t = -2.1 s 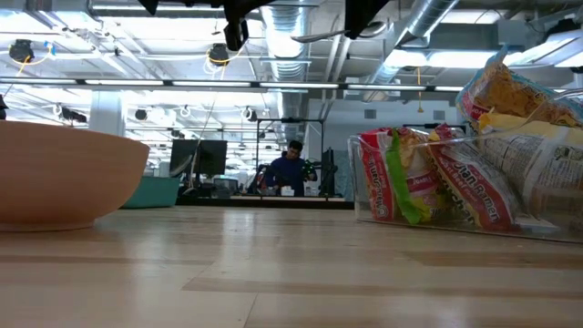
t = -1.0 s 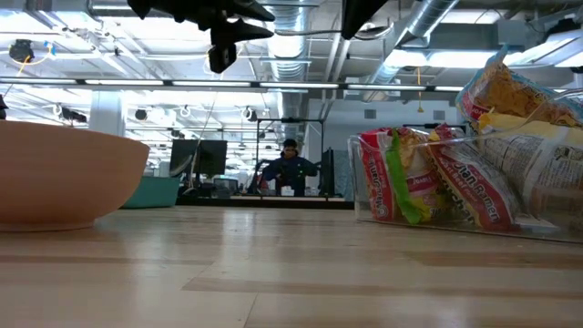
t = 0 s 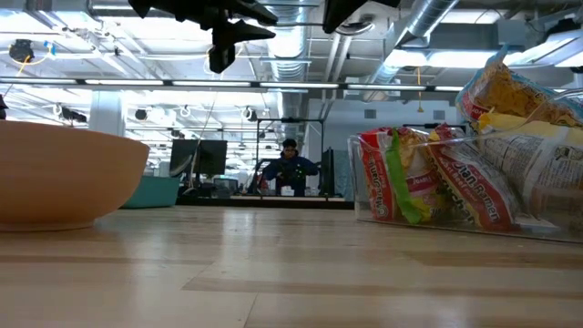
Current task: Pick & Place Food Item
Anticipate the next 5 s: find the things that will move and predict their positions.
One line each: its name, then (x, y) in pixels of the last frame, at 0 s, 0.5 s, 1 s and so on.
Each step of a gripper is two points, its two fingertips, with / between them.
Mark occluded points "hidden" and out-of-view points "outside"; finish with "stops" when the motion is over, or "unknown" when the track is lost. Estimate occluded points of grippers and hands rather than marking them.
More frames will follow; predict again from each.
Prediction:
metal spoon: (320, 26) (317, 24) (313, 23) (308, 21) (305, 20) (303, 19) (302, 21) (301, 25) (300, 29) (297, 38) (282, 58)
robot's left gripper: (275, 35)/(276, 23) (275, 35)/(277, 23) (275, 35)/(276, 22) (275, 35)/(277, 22) (275, 35)/(276, 22) (275, 32)/(276, 25) (276, 29)/(276, 28) (276, 30)/(276, 30) (275, 32)/(275, 32) (275, 37)/(275, 37) (268, 60)/(268, 60)
robot's right gripper: (328, 33)/(327, 32) (325, 32)/(324, 31) (320, 29)/(319, 28) (318, 28)/(317, 27) (314, 25)/(313, 24) (313, 25)/(312, 24) (313, 25)/(311, 23) (312, 25)/(306, 18) (314, 25)/(306, 13) (311, 13)/(306, 5) outside

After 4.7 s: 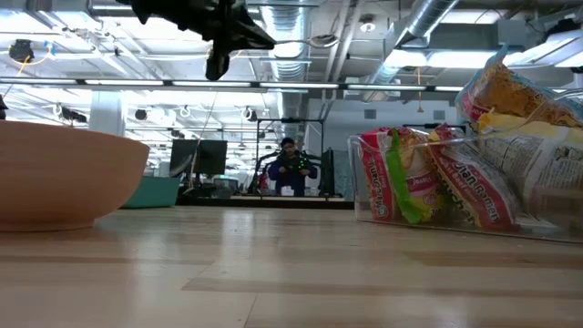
metal spoon: (296, 42) (272, 68) (229, 67) (196, 90) (179, 127) (166, 151) (162, 160) (165, 155) (168, 151) (167, 147) (161, 148)
robot's left gripper: (274, 45)/(274, 45) (257, 70)/(257, 69) (214, 66)/(214, 66) (184, 91)/(185, 90) (170, 126)/(170, 125) (148, 154)/(148, 154) (141, 167)/(142, 167) (147, 163)/(147, 163) (154, 154)/(154, 154) (155, 153)/(156, 152) (139, 162)/(139, 162)

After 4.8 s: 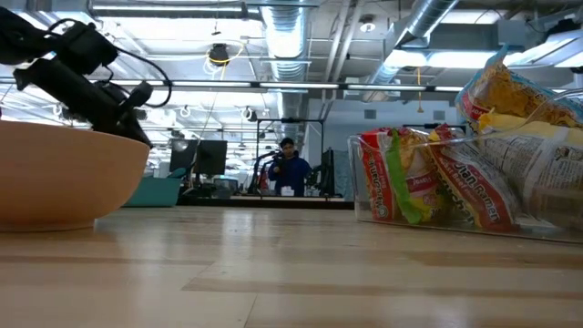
metal spoon: (164, 144) (156, 155) (147, 166) (146, 169) (153, 169) (165, 155) (175, 127) (172, 150) (172, 157) stops
robot's left gripper: (153, 146)/(153, 145) (127, 172)/(128, 172) (133, 167)/(133, 167) (134, 167)/(134, 167) (138, 166)/(138, 166) (151, 156)/(151, 156) (157, 136)/(157, 136) (149, 161)/(150, 161) (148, 165)/(148, 165) (150, 165)/(150, 165) (153, 165)/(153, 165)

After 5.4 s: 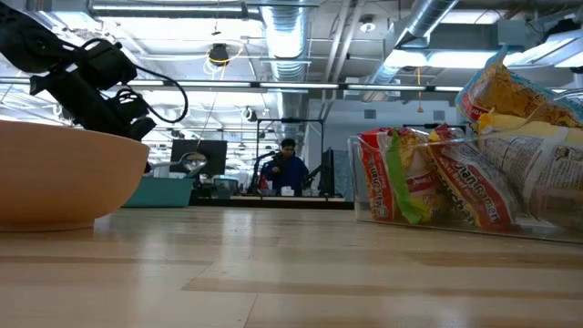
metal spoon: (170, 163) (166, 163) (170, 160) (174, 157) (174, 161) (171, 169) (172, 173) (170, 181) stops
robot's left gripper: (148, 169)/(149, 169) (143, 169)/(143, 169) (149, 162)/(149, 162) (153, 157)/(154, 157) (145, 163)/(146, 163) (148, 166)/(149, 166) (148, 166)/(149, 166) (147, 166)/(149, 167) (151, 161)/(153, 161) (188, 100)/(188, 100) (190, 33)/(189, 33)

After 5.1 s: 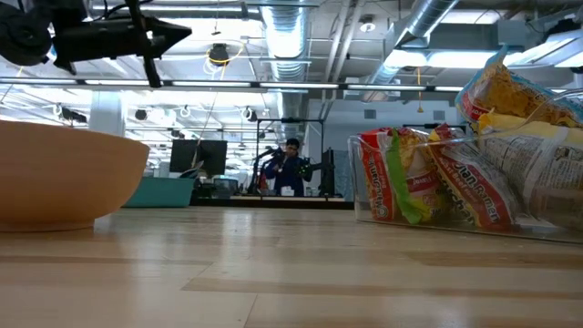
robot's left gripper: (191, 30)/(191, 30) (194, 27)/(194, 27) (194, 27)/(194, 27) (194, 28)/(194, 28) (194, 28)/(194, 27) (194, 27)/(194, 27) (194, 28)/(194, 28) (194, 27)/(194, 27) (203, 25)/(203, 25) (194, 41)/(194, 41) (157, 17)/(157, 17)
robot's right gripper: outside outside outside outside outside outside outside outside outside outside (446, 1)/(446, 1)

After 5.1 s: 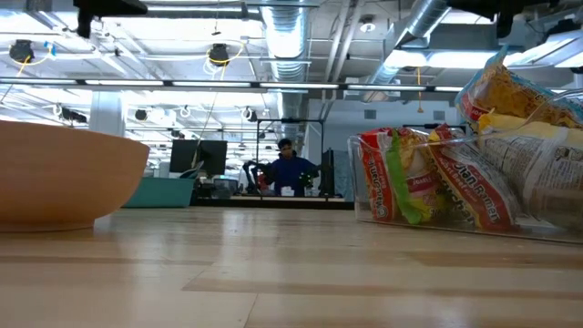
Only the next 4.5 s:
robot's left gripper: (150, 13)/(150, 13) outside outside outside outside outside outside (156, 22)/(156, 22) (163, 61)/(163, 61) (165, 85)/(165, 85)
robot's right gripper: (446, 2)/(446, 2) (446, 3)/(446, 3) (446, 3)/(446, 3) outside outside outside outside (463, 24)/(463, 24) (450, 59)/(450, 59) (444, 96)/(444, 96)

